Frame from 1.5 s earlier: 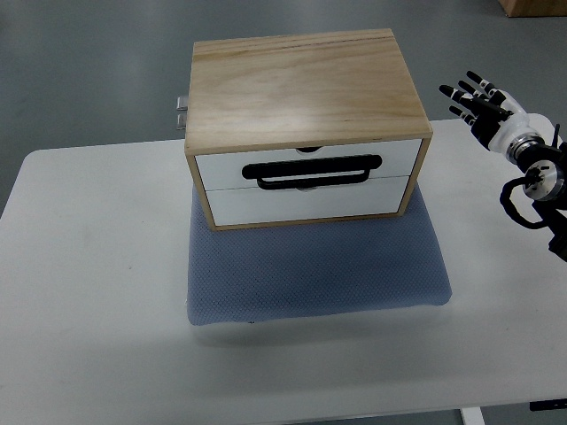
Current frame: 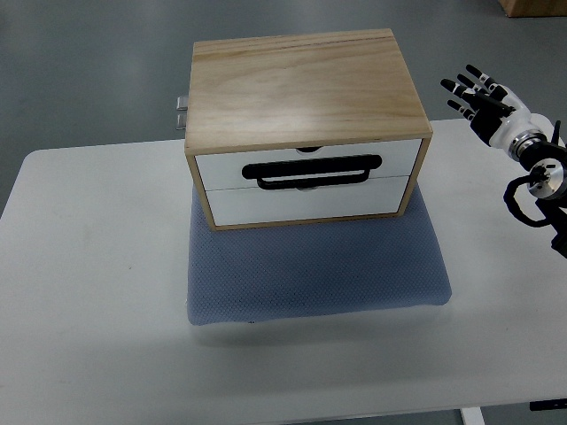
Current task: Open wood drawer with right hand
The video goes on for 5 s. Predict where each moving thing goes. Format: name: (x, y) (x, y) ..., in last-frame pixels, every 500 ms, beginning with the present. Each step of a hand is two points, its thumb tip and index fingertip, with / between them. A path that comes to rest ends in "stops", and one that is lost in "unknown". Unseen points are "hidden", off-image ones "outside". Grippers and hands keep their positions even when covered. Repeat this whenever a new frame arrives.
black and white robot hand: (443, 82)/(468, 67) outside outside outside (386, 47)/(368, 12) (366, 107)/(334, 65) (347, 168)/(299, 118) (332, 208)/(279, 154) (328, 219)/(280, 166) (331, 223)/(284, 172) (338, 234)/(289, 184)

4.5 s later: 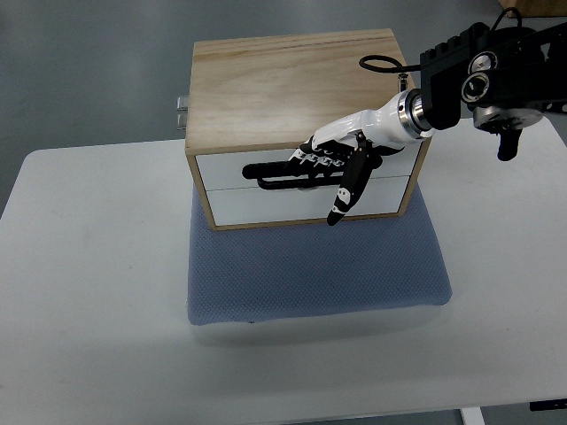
white-front wooden drawer with black handle: (309, 165) (310, 171) (311, 178) (314, 191) (316, 200) stops
black and white robot hand: (330, 223)/(284, 172) (337, 234)/(289, 184) (344, 245)/(293, 195) (359, 268)/(298, 223) (372, 285)/(302, 241) (374, 271)/(301, 222) (364, 208)/(289, 151) outside outside outside (431, 19)/(461, 11)

